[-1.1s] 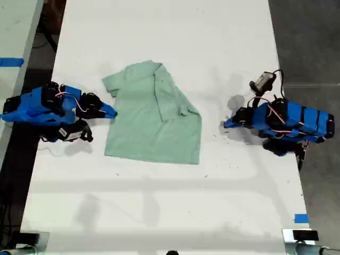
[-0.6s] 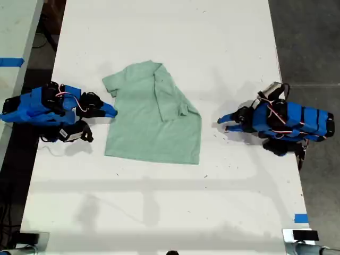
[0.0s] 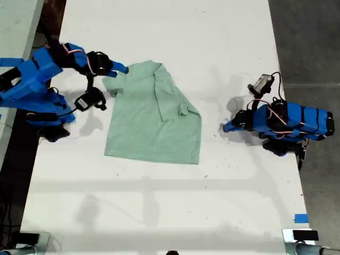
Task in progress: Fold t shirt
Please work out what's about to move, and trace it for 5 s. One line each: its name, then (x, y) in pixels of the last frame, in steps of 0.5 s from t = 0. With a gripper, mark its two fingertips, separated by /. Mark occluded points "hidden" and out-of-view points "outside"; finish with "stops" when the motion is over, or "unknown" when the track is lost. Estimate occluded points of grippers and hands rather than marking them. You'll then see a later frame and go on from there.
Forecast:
robot's left gripper: (123, 77)/(130, 75) (112, 76)/(120, 75) (111, 74)/(111, 74) (157, 96)/(158, 96) (131, 63)/(131, 63) (120, 114)/(120, 114) (120, 115)/(120, 115) (118, 115)/(119, 115) (118, 115)/(118, 115) (118, 118)/(118, 118) (118, 120)/(119, 119)

